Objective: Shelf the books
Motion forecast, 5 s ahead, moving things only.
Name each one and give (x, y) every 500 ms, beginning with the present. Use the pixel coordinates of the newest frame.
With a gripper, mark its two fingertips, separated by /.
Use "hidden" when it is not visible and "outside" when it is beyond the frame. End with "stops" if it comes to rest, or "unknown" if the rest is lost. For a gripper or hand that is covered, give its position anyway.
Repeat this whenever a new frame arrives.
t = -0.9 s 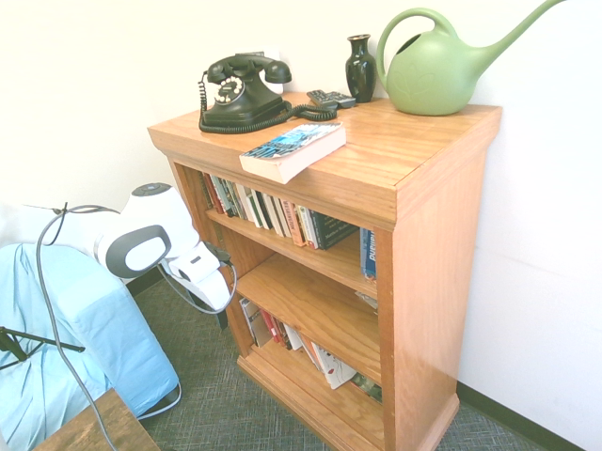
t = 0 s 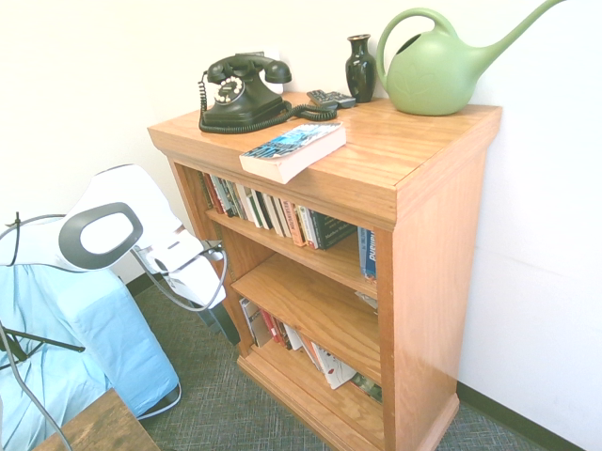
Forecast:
blue paperback book: (293, 150) (293, 150) (293, 150) (293, 150) (293, 150) (293, 150) (293, 150) (293, 150) (295, 148) (277, 157) (229, 180)
gripper: (234, 339)/(218, 330) (228, 270)/(227, 286) (233, 222)/(240, 255) (232, 176)/(244, 216) (246, 144)/(257, 186) (263, 138)/(272, 180) (272, 138)/(281, 181) (274, 145)/(281, 181) (277, 158)/(280, 173) (269, 165)/(270, 174) (206, 203)/(207, 208)

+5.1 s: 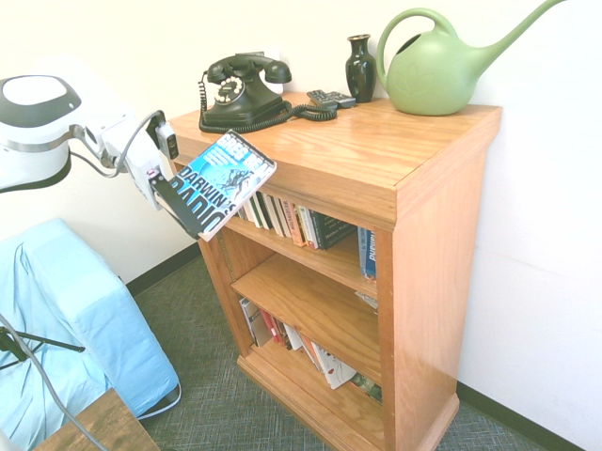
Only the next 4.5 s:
blue paperback book: (220, 185) (225, 263) (277, 275) (308, 258) (313, 267) (318, 275) (326, 261) (334, 247) (336, 248) (339, 249)
gripper: (199, 221)/(200, 225) (201, 321)/(199, 318) (271, 326)/(266, 322) (305, 305)/(298, 302) (318, 303)/(311, 301) (318, 320)/(311, 318) (331, 296)/(325, 294) (343, 282)/(336, 280) (345, 279)/(338, 277) (349, 286)/(338, 282)

